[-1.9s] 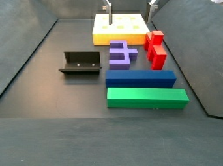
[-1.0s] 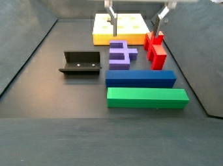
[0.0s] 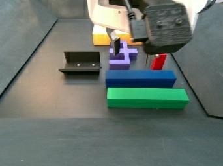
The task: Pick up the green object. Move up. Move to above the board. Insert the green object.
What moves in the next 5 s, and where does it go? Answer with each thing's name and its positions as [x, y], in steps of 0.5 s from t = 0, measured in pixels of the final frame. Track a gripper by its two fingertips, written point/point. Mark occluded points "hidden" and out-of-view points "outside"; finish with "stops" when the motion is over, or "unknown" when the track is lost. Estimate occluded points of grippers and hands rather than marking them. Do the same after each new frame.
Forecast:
green rectangular bar: [147, 98] [147, 98] [147, 98] [147, 98] [147, 98] [147, 98] [147, 98] [147, 99] [148, 98] [144, 95] [141, 92]
gripper: [117, 53]/[146, 64] [122, 58]/[147, 74] [130, 68]/[149, 89] [140, 75]/[156, 98] [142, 74]/[154, 98] [139, 79]/[150, 102] [143, 82]/[152, 106] [145, 89]/[149, 100] [145, 87]/[149, 98] [142, 85]/[146, 95] [140, 82]/[143, 92]

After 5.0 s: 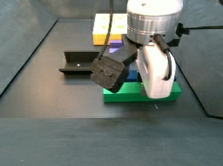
green rectangular bar: [141, 92] [150, 57] [158, 22] hidden hidden hidden hidden hidden hidden hidden hidden
gripper: [140, 82]/[143, 92] [144, 63]/[148, 72] outside/[168, 5] outside outside outside outside outside outside outside outside

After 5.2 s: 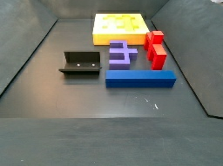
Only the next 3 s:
green rectangular bar: hidden [128, 5] [129, 11] [129, 17] [130, 19] [130, 20] [129, 21]
gripper: outside outside [122, 6]/[131, 5] [122, 11]/[131, 10] [124, 15]/[132, 14] stops

